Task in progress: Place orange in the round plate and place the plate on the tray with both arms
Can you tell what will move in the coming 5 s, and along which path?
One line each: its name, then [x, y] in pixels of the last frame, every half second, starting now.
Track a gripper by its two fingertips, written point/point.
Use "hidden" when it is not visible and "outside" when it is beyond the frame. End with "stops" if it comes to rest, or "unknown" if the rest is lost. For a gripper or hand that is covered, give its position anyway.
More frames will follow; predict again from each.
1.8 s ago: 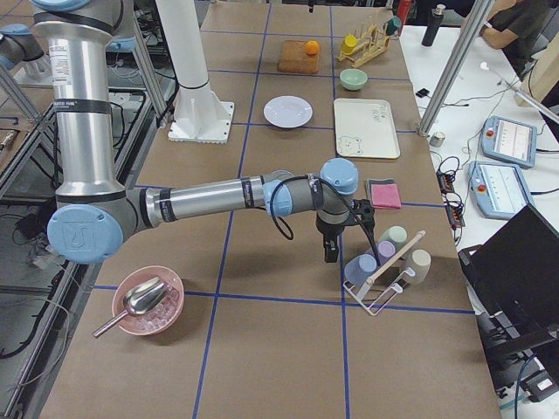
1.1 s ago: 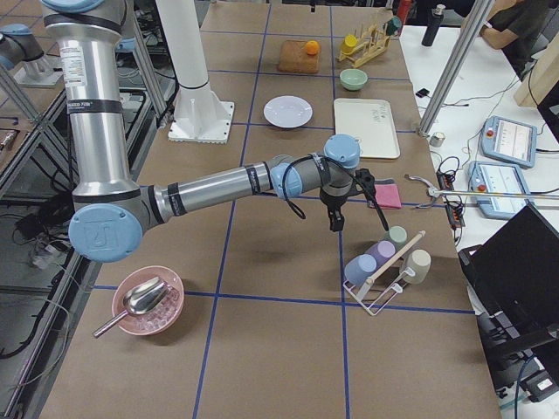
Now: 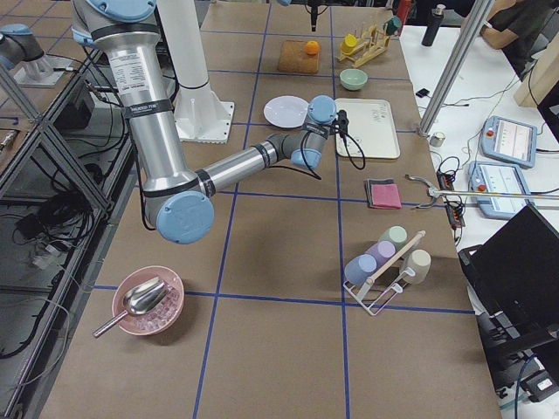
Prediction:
orange: [312, 47] [312, 47] [312, 47] [312, 47] [312, 47] [312, 47] [311, 52] [307, 65] [303, 78] [295, 92] [283, 107]
robot's left gripper: [314, 25]/[313, 32] [311, 32]/[310, 40] [312, 37]/[312, 46] [314, 41]/[314, 50] [314, 43]/[314, 51] [314, 45]/[314, 53] [316, 46]/[316, 52] [318, 57]/[321, 63] [312, 75]/[315, 82] [298, 89]/[300, 97] [293, 89]/[295, 99]
robot's right gripper: [309, 121]/[310, 144] [302, 109]/[300, 131] [299, 110]/[297, 131] [299, 109]/[296, 131] [299, 109]/[297, 131] [299, 109]/[297, 130] [299, 109]/[297, 130] [296, 105]/[294, 126] [290, 108]/[288, 128] [288, 111]/[287, 131] [287, 111]/[286, 131]

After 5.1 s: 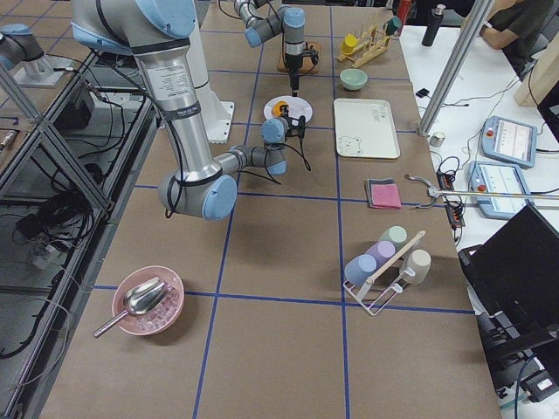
orange: [280, 109] [287, 111] [289, 108] [290, 101] [293, 93] [317, 92] [347, 94] [366, 98] [369, 105] [364, 112] [359, 119]
round white plate: [287, 112] [287, 112] [288, 109] [289, 103] [291, 97] [313, 96] [341, 97] [358, 101] [362, 109] [360, 115] [358, 120]
robot's left gripper: [293, 87]/[295, 97] [296, 76]/[297, 84] [299, 69]/[300, 77] [301, 66]/[302, 74] [304, 62]/[305, 69] [310, 49]/[310, 56] [320, 33]/[318, 41] [323, 29]/[319, 38] stops
robot's right gripper: [287, 111]/[286, 131] [290, 110]/[289, 129] [290, 106]/[289, 123] [291, 106]/[290, 113] [294, 101]/[294, 102] [304, 94]/[303, 95] [333, 97]/[333, 98] [352, 109]/[351, 110] [350, 119]/[349, 120] [350, 119]/[343, 134] [344, 125]/[340, 144]

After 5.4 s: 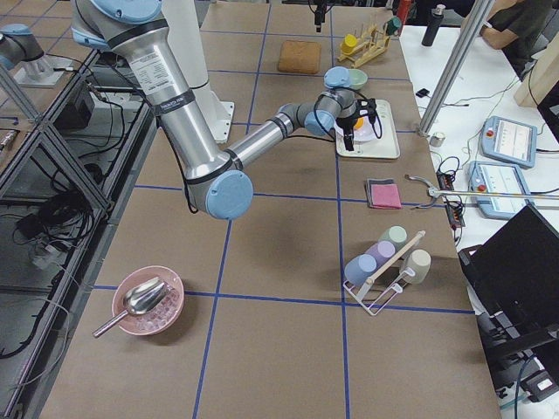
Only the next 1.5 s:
robot's left gripper: [322, 23]/[318, 32] [316, 9]/[311, 19] [308, 3]/[303, 12] [306, 3]/[302, 11]
robot's right gripper: [351, 131]/[351, 150] [347, 157]/[350, 176] [329, 195]/[332, 219] [312, 222]/[315, 248]

